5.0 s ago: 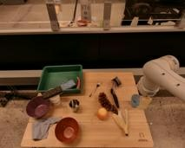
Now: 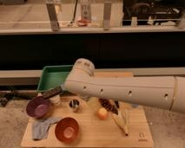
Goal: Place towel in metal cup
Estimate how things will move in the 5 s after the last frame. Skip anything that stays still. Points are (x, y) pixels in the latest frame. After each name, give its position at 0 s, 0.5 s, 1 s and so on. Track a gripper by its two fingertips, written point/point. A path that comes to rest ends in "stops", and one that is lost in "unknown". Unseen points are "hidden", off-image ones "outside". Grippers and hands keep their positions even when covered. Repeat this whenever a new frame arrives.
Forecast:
robot's right gripper: (93, 105)/(79, 87) (88, 105)/(74, 88) (84, 106)/(69, 89) (80, 107)/(65, 91) (74, 108)/(57, 93) (72, 109)/(52, 96) (66, 110)/(46, 98) (62, 112)/(41, 101) (56, 113)/(35, 104) (52, 115)/(30, 107) (49, 117)/(26, 110)

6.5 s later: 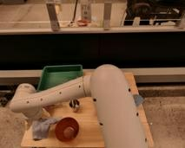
grey towel: (43, 127) (44, 125) (46, 123) (48, 121) (49, 118) (51, 116) (52, 114) (54, 112) (57, 110) (59, 109) (62, 108)
robot's right gripper: (49, 116)/(28, 129) (50, 117)/(30, 132) (51, 118)/(33, 133) (48, 122)/(40, 129) (45, 124)/(44, 125) (41, 120)/(40, 121) (45, 114)/(44, 115) (54, 107)/(53, 108) (59, 101)/(58, 102) (63, 98)/(61, 99) (65, 97)/(64, 97)

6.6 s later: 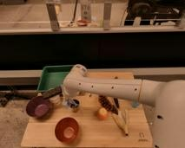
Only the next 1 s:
robot's right gripper: (68, 97)/(67, 97) (71, 97)/(65, 99) (78, 97)/(61, 100)

